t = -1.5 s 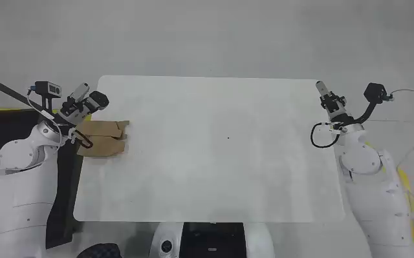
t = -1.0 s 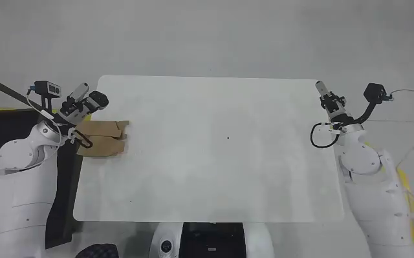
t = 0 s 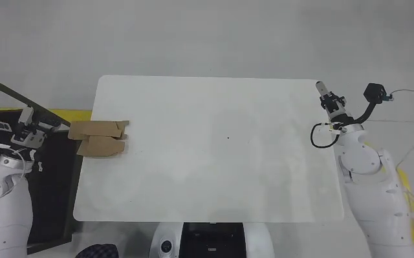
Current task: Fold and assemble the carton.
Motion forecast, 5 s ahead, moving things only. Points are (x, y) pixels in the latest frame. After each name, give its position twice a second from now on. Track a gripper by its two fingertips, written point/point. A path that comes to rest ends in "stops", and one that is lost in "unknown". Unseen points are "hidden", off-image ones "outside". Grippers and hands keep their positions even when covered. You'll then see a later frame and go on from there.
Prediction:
brown cardboard carton: (99, 137) (99, 137) (99, 137) (99, 137) (98, 134) (92, 119) (97, 101) (132, 97) (169, 104) (196, 112) (206, 116)
robot's left gripper: (55, 117)/(28, 106) (43, 139)/(20, 124) (64, 147)/(48, 128) (78, 141)/(65, 122) (78, 127)/(76, 124) (64, 107)/(64, 107) (65, 80)/(65, 80) (111, 74)/(111, 74) (157, 78)/(157, 78) (189, 86)/(188, 86) (198, 89)/(198, 88)

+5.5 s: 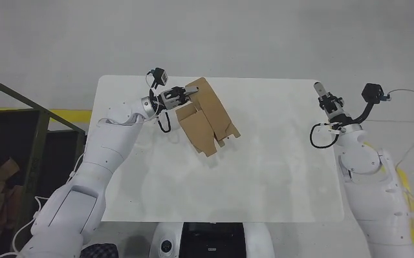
brown cardboard carton: (206, 116) (206, 116) (206, 116) (206, 116) (206, 116) (206, 116) (206, 116) (206, 117) (219, 110) (227, 110) (226, 110)
robot's left gripper: (198, 89)/(198, 88) (198, 89)/(198, 88) (198, 89)/(198, 88) (198, 89)/(198, 88) (198, 89)/(198, 88) (198, 89)/(198, 88) (198, 89)/(198, 88) (198, 89)/(198, 88) (197, 96)/(194, 82) stops
robot's right gripper: (316, 83)/(330, 98) (286, 108)/(290, 116) (264, 125)/(255, 133) (263, 126)/(250, 135) (244, 126)/(235, 138) (239, 113)/(230, 126) (227, 118)/(224, 125) (224, 123)/(224, 123) (237, 118)/(237, 118) (245, 123)/(245, 123) (237, 123)/(237, 123)

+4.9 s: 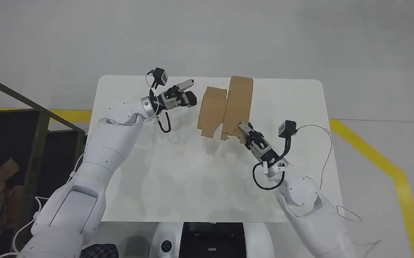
brown cardboard carton: (226, 110) (224, 110) (229, 114) (234, 117) (234, 117) (232, 116) (228, 117) (226, 132) (226, 138) (230, 132) (241, 128)
robot's left gripper: (195, 98)/(192, 81) (195, 98)/(192, 81) (195, 99)/(191, 81) (205, 118)/(200, 104) (217, 124)/(214, 109) (224, 119)/(223, 113) (216, 113)/(216, 113) (214, 127)/(214, 127) (215, 133)/(215, 132) (213, 124)/(210, 113) (208, 114)/(196, 96)
robot's right gripper: (240, 123)/(240, 123) (237, 123)/(237, 123) (238, 124)/(237, 125) (245, 129)/(245, 130) (247, 133)/(247, 133) (242, 134)/(242, 135) (253, 128)/(244, 140) (255, 119)/(242, 138) (245, 123)/(239, 131) (246, 125)/(245, 125) (258, 128)/(257, 128)

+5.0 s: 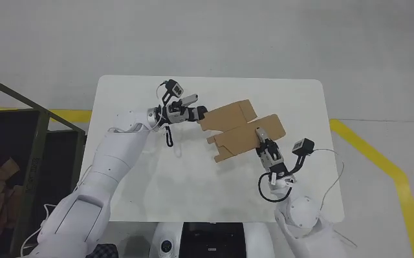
brown cardboard carton: (241, 128) (235, 132) (242, 130) (247, 128) (250, 127) (253, 126) (253, 126) (251, 126) (251, 125) (249, 123) (235, 124)
robot's left gripper: (208, 114)/(196, 96) (217, 120)/(212, 103) (224, 117)/(224, 112) (221, 120)/(217, 107) (221, 119)/(218, 106) (223, 114)/(222, 109) (223, 118)/(224, 112) (225, 120)/(226, 116) (224, 118)/(224, 118) (223, 116)/(223, 116) (216, 115)/(216, 115)
robot's right gripper: (258, 128)/(257, 128) (250, 132)/(250, 132) (256, 130)/(255, 130) (264, 127)/(264, 127) (267, 127)/(266, 127) (268, 128)/(267, 128) (268, 128)/(268, 128) (266, 128)/(266, 128) (266, 127)/(266, 127) (279, 123)/(269, 132) (295, 118)/(278, 132)

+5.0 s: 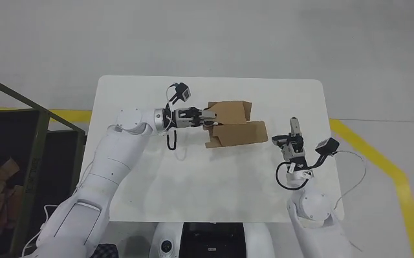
brown cardboard carton: (235, 124) (235, 130) (234, 136) (233, 138) (235, 137) (235, 139) (238, 143) stops
robot's left gripper: (216, 115)/(216, 115) (214, 124)/(213, 123) (214, 126)/(214, 126) (215, 126)/(215, 126) (215, 124)/(215, 124) (215, 125)/(215, 125) (218, 131)/(218, 131) (220, 132)/(220, 131) (221, 131)/(221, 131) (221, 130)/(221, 130) (220, 128)/(220, 128)
robot's right gripper: (295, 118)/(278, 132) (279, 109)/(264, 123) (283, 114)/(260, 127) (277, 119)/(251, 134) (281, 121)/(251, 136) (274, 123)/(246, 139) (273, 119)/(245, 135) (270, 122)/(242, 135) (252, 124)/(241, 131) (244, 128)/(239, 133) (239, 133)/(239, 133)

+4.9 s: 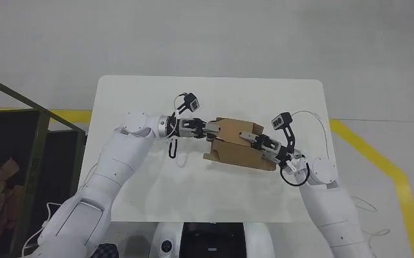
brown cardboard carton: (238, 143) (243, 138) (239, 141) (255, 126) (248, 120) (242, 123) (239, 126) (241, 126) (241, 125) (238, 127) (232, 132)
robot's left gripper: (220, 129)/(220, 129) (213, 118)/(204, 104) (211, 119)/(200, 101) (212, 124)/(202, 106) (219, 133)/(208, 113) (220, 128)/(210, 108) (220, 124)/(210, 105) stops
robot's right gripper: (240, 133)/(239, 134) (247, 127)/(247, 128) (244, 131)/(244, 131) (260, 116)/(260, 116) (252, 109)/(252, 109) (244, 114)/(244, 114) (239, 119)/(239, 120) (242, 117)/(242, 117) (245, 113)/(245, 113) (235, 122)/(235, 122) (227, 127)/(227, 127)

